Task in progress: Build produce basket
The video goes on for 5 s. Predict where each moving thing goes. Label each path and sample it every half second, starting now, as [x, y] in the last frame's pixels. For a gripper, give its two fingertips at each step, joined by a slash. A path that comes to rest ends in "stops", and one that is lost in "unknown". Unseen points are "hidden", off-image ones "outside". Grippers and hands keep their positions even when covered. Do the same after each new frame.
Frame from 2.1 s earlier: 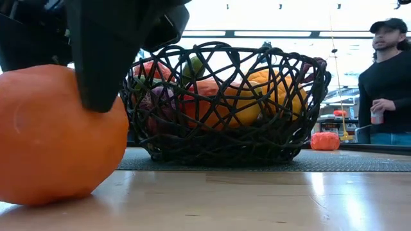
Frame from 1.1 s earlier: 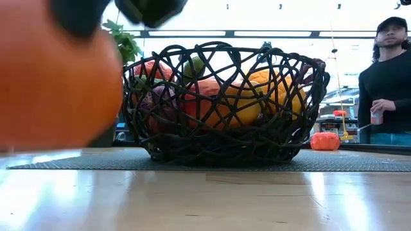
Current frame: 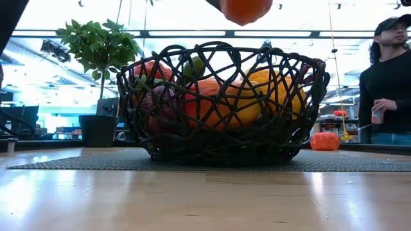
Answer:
orange: [246, 0] [234, 34] [234, 55] [242, 66] [245, 71] stops
robot's left gripper: [222, 13]/outside [212, 21]/outside [210, 36]/[236, 5] [187, 42]/[209, 19] [185, 53]/[199, 39] [184, 62]/[197, 53] [171, 59]/[185, 47] [169, 54]/[186, 40] [169, 52]/[188, 37] [166, 55]/[182, 41] [167, 55]/[181, 41]
robot's right gripper: outside outside outside outside [291, 47]/[317, 67] [262, 74]/[287, 89] [257, 111]/[281, 122] [250, 131]/[273, 141] [254, 135]/[274, 143] [260, 131]/[268, 138] [264, 135]/[267, 139]

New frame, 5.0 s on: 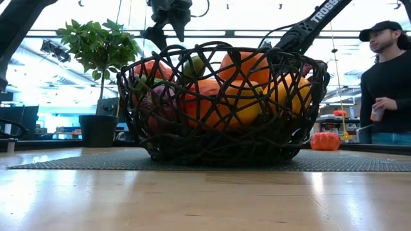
bunch of green grapes: hidden hidden hidden hidden [221, 55] [212, 26] [185, 44] [147, 76] stops
robot's left gripper: [167, 55]/[181, 41] [167, 55]/[181, 41] [167, 55]/[181, 41] [163, 57]/[174, 50] [156, 62]/[169, 58] [159, 62]/[171, 58] [161, 62]/[173, 57] [164, 61]/[176, 55] [164, 60]/[177, 53] [167, 56]/[180, 48] [169, 55]/[183, 46]
robot's right gripper: [264, 135]/[267, 139] [271, 143]/[272, 145] [265, 135]/[266, 135] [249, 94]/[250, 94] [239, 48]/[240, 50] [233, 25]/[234, 28] [230, 18]/[235, 26] [235, 13]/[245, 29] [253, 51]/[263, 57] [280, 98]/[291, 101] [295, 116]/[314, 114]

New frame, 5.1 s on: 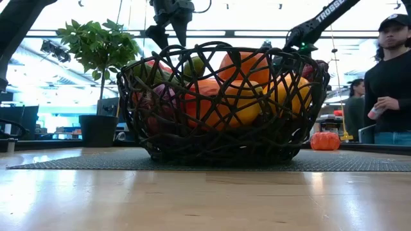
robot's right gripper: [297, 118]/[316, 116] [305, 131]/[328, 128] [305, 135]/[329, 131] [309, 139]/[334, 134] [312, 141]/[335, 136] [288, 129]/[310, 129] [251, 75]/[269, 88] [232, 31]/[249, 54] [231, 55]/[252, 68] [265, 102]/[288, 107] [267, 119]/[295, 124]

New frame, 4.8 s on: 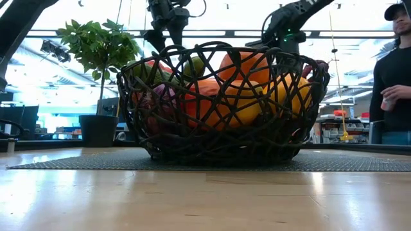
small red-orange pumpkin: hidden hidden hidden hidden hidden [245, 25] [240, 36] [230, 54] [227, 61] stops
robot's left gripper: [166, 58]/[179, 50] [165, 58]/[178, 50] [164, 58]/[177, 50] [163, 58]/[176, 50] [166, 58]/[179, 50] [172, 56]/[186, 48] [180, 56]/[192, 48] [179, 56]/[192, 48] [179, 85]/[195, 81] [184, 107]/[185, 108] [202, 116]/[192, 119]
robot's right gripper: [281, 120]/[308, 122] [262, 121]/[291, 125] [265, 137]/[296, 142] [266, 140]/[293, 146] [248, 79]/[271, 93] [235, 12]/[256, 44] [228, 6]/[255, 39] [233, 1]/[259, 38] [258, 19]/[283, 47] [271, 10]/[292, 35] [271, 18]/[294, 37]

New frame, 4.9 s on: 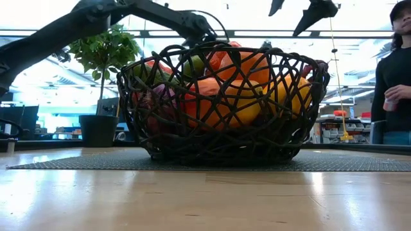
robot's left gripper: [206, 112]/[197, 116] [204, 124]/[195, 128] [203, 133]/[193, 137] [198, 132]/[195, 133] [192, 102]/[192, 103] [195, 66]/[197, 64] [210, 49]/[216, 40] [197, 43]/[208, 29] outside outside [193, 22]/[194, 13]
robot's right gripper: [271, 17]/[294, 37] [272, 17]/[294, 38] [274, 17]/[295, 38] [274, 22]/[295, 41] [280, 28]/[299, 42] [286, 28]/[304, 41] [289, 16]/[305, 33] [292, 14]/[309, 28] [271, 8]/[291, 26] [260, 38]/[279, 51] [256, 94]/[271, 99]

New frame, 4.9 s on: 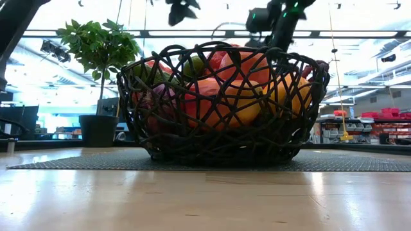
pale green celery: hidden hidden hidden hidden hidden hidden hidden [217, 60] [228, 25] [225, 19] [217, 22]
robot's left gripper: [199, 16]/[201, 7] [189, 26]/[190, 15] [189, 34]/[193, 25] [196, 31]/[201, 22] [198, 29]/[203, 20] [199, 29]/[204, 19] [195, 30]/[200, 21] [194, 27]/[199, 18] [189, 2]/outside outside outside
robot's right gripper: [255, 83]/[271, 91] [264, 119]/[275, 119] [263, 131]/[268, 129] [260, 140]/[265, 139] [259, 145]/[263, 144] [259, 145]/[261, 145] [270, 116]/[274, 118] [275, 65]/[280, 72] [279, 14]/[286, 27] [277, 6]/[283, 23] outside/[280, 15]

